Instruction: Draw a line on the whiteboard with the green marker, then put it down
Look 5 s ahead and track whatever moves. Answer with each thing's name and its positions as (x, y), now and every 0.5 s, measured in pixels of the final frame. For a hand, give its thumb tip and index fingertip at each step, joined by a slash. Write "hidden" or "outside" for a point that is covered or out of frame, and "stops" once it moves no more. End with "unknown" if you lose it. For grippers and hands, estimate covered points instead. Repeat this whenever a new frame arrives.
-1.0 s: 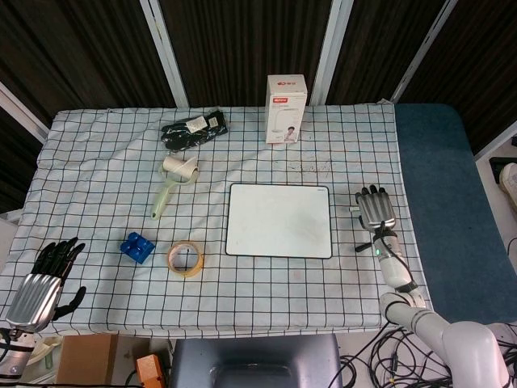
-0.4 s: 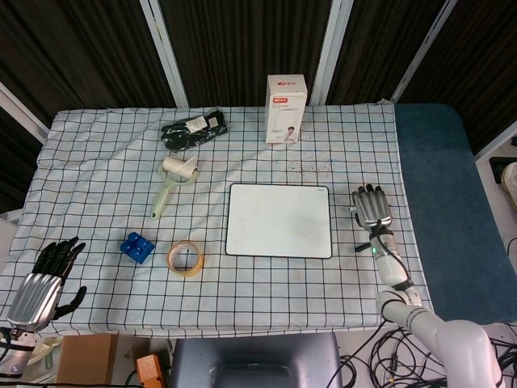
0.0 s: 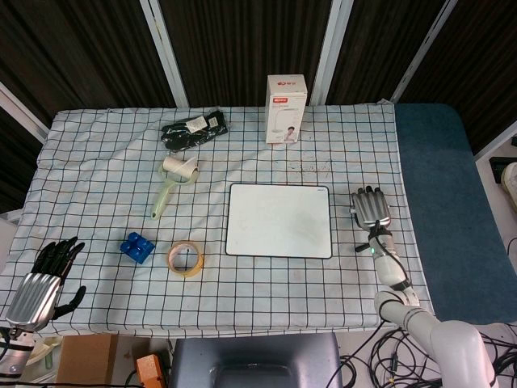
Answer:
green marker: (365, 208) (365, 208) (364, 209) (341, 205) (290, 191) (268, 200) (278, 205) (296, 221) (298, 212) (290, 209) (285, 209)
left robot hand: (84, 287)/(83, 243) (84, 287)/(83, 243) (84, 288)/(83, 244) (83, 285)/(83, 242) (79, 283)/(78, 239) (75, 281)/(73, 238) (78, 284)/(77, 240) (86, 286)/(86, 242) (85, 286)/(85, 242) (82, 283)/(82, 239) (81, 282)/(81, 239)
right robot hand: (355, 213)/(354, 195) (355, 212)/(353, 196) (354, 212)/(352, 200) (330, 205)/(333, 196) (285, 188)/(289, 179) (263, 195)/(268, 188) (272, 201)/(276, 193) (288, 215)/(292, 208) (290, 207)/(294, 200) (282, 205)/(286, 198) (275, 205)/(279, 197)

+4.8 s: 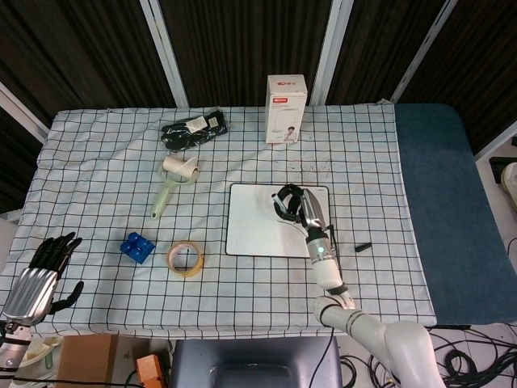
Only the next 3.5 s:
green marker: (284, 209) (285, 209) (291, 205) (304, 192) (333, 192) (369, 215) (376, 220) (376, 221)
right robot hand: (275, 205)/(279, 197) (275, 205)/(279, 197) (282, 202)/(286, 194) (296, 190)/(300, 182) (324, 194)/(327, 186) (360, 218)/(361, 209) (374, 227)/(374, 203) (381, 230)/(380, 192)

